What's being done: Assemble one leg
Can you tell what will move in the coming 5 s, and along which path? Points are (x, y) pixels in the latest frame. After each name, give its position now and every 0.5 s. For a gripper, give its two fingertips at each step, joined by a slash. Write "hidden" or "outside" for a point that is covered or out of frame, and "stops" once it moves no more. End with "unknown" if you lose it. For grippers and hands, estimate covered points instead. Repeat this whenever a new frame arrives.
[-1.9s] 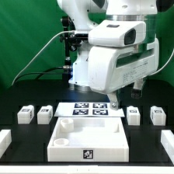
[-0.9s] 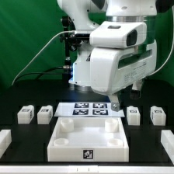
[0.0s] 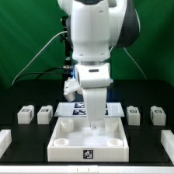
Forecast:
white square tabletop: (88, 139) (88, 139) (92, 141) (95, 142) (109, 145) (124, 148) (133, 150) stops
gripper: (95, 127)/(92, 115) (91, 128)/(90, 121) (90, 125)/(90, 124) (90, 125)/(90, 124) (115, 129)/(115, 128) (127, 135)/(127, 133) (128, 138)/(126, 131) (128, 142)/(125, 127) (128, 142)/(124, 127) (141, 125)/(145, 113) (141, 121)/(160, 112)

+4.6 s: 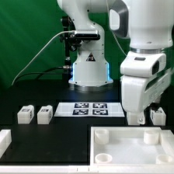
white table leg with tags: (158, 116) (158, 116) (158, 116) (158, 116) (158, 116) (158, 116) (161, 116) (161, 116) (152, 99) (150, 94) (148, 94)
gripper: (143, 123)/(152, 112) (142, 120)/(163, 112) (149, 116)/outside (150, 109)/outside (147, 115)/(171, 115) (149, 115)/(172, 114) (156, 115)/(166, 114) (156, 114)/(166, 114) (143, 96)/(155, 94) (143, 95)/(156, 93) (142, 93)/(157, 90)

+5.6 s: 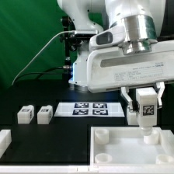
white table leg with tags: (147, 111) (161, 120) (162, 134) (164, 136) (165, 139) (163, 140) stops
gripper: (137, 110)/(153, 108) (152, 119)/(168, 117) (152, 133)/(168, 131) (157, 135)/(172, 133) (156, 139)/(172, 137) (150, 141)/outside (145, 142)/outside (143, 135)/outside (142, 131)/outside (146, 135)/outside (152, 134)/outside

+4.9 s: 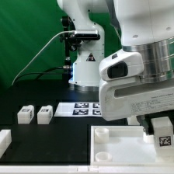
gripper: (152, 134)/outside (155, 133)/(172, 131) (157, 131)/(169, 134) (163, 130)/(171, 136) (146, 131)/outside (140, 133)/outside (154, 133)/outside (155, 131)/(172, 131) (155, 129)/(162, 135) (153, 128)/outside (150, 132)/outside

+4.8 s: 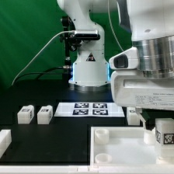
gripper: (154, 130)/outside (145, 134)/outside (155, 133)/(172, 134) (159, 133)/(167, 141) (162, 130)/(169, 144) (157, 123)/outside (148, 134)/outside (159, 133)/outside (161, 132)/(169, 139) (161, 131)/(167, 140) (153, 132)/outside

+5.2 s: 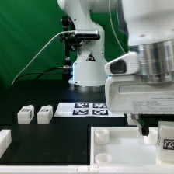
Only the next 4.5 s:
gripper: (149, 134)/outside (161, 143)/outside (170, 144)/(171, 144) (172, 145)/(172, 145) (152, 139)/outside (152, 142)/outside (154, 138)/outside (154, 139)/outside (155, 139)/outside (157, 137)/outside

